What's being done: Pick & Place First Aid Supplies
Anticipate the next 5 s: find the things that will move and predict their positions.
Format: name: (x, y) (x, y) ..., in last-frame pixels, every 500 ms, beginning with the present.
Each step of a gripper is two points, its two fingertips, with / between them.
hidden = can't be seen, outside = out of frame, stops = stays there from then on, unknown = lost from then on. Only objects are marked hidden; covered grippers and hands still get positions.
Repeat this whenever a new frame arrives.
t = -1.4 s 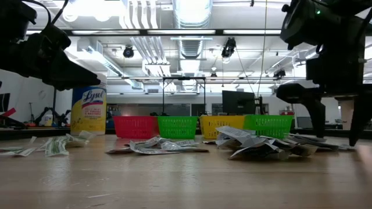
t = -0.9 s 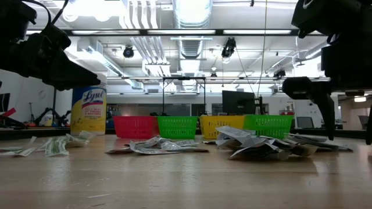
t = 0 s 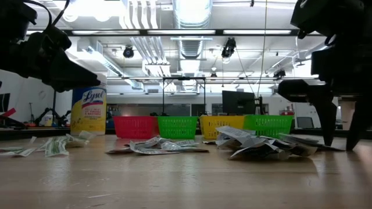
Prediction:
white first aid packet: (325, 147) (332, 128) (338, 108) (345, 89) (293, 62) (240, 36) (188, 9) (202, 31) (217, 53) (220, 76) (218, 97)
robot's right gripper: (341, 161)/(325, 158) (331, 159)/(329, 159) (344, 140)/(344, 140) (359, 84)/(359, 84) (274, 23)/(274, 23) outside outside (204, 38)/(204, 38) (214, 54)/(214, 54) (214, 70)/(214, 70) (212, 95)/(212, 95)

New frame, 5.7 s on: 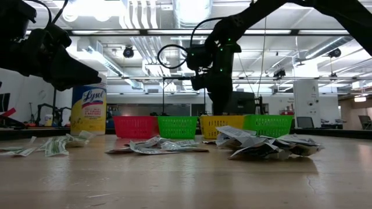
white first aid packet: (234, 132) (234, 132) (234, 132) (234, 132) (234, 132) (234, 132) (234, 132) (234, 132) (236, 134) (242, 140) (245, 131)
robot's right gripper: (216, 120)/(216, 120) (214, 119)/(215, 119) (223, 106)/(224, 108) (225, 72)/(224, 78) (235, 51)/(232, 61) (230, 59)/(231, 68) (227, 99)/(230, 105) (249, 125)/(250, 129) (238, 128)/(240, 131) (249, 138)/(250, 140) (249, 139)/(249, 139)

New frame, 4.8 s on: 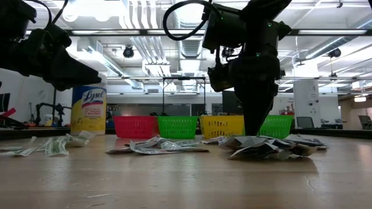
white first aid packet: (244, 141) (248, 111) (237, 40) (225, 9) (221, 29) (216, 60) (212, 89) (213, 104) hidden hidden hidden
robot's right gripper: (249, 139)/(249, 139) (255, 126)/(255, 126) (239, 41)/(239, 41) (225, 5)/(225, 5) (222, 29)/(222, 29) (217, 61)/(217, 61) (211, 95)/(211, 95) (215, 106)/(215, 106) (217, 118)/(217, 118) (217, 119)/(217, 119) (215, 119)/(219, 120)

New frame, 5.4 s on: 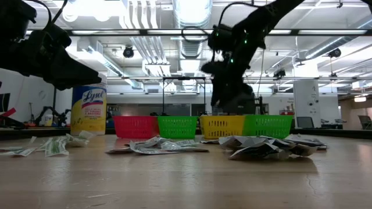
white first aid packet: (211, 142) (211, 142) (211, 142) (211, 142) (211, 142) (211, 142) (211, 142) (210, 142) (209, 136) (206, 108) (204, 79)
robot's right gripper: (212, 106)/(217, 108) (203, 66)/(205, 72) (244, 66)/(244, 73) (239, 61)/(238, 68) (230, 99)/(228, 103) (220, 117)/(220, 119) (211, 140)/(211, 140) (211, 148)/(211, 147) (207, 144)/(207, 144) (198, 106)/(198, 106) (194, 57)/(194, 57)

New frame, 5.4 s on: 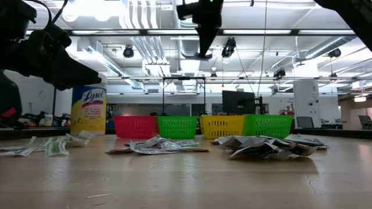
white first aid packet: (202, 57) (217, 81) (220, 106) hidden hidden hidden hidden hidden hidden hidden hidden
robot's right gripper: (202, 56)/(202, 56) (218, 77)/(218, 77) (220, 107)/(220, 107) (217, 113)/(217, 113) (216, 115)/(216, 115) (216, 115)/(216, 115) (221, 94)/(222, 96) (217, 75)/(215, 78) (226, 70)/(222, 74) (229, 101)/(224, 103) (227, 131)/(224, 131)

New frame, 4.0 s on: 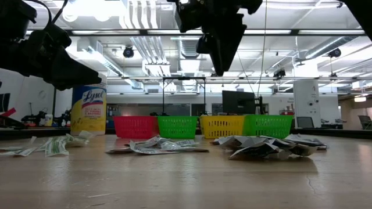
white first aid packet: (222, 141) (222, 141) (222, 141) (222, 141) (223, 142) (217, 114) (208, 68) (205, 51) (202, 33) (203, 35) (213, 66)
robot's right gripper: (226, 70)/(222, 74) (229, 101)/(224, 103) (227, 131)/(224, 131) (221, 143)/(220, 142) (223, 148)/(223, 147) (218, 135)/(218, 135) (204, 69)/(204, 69) outside outside (201, 33)/(201, 33) (211, 64)/(211, 64)

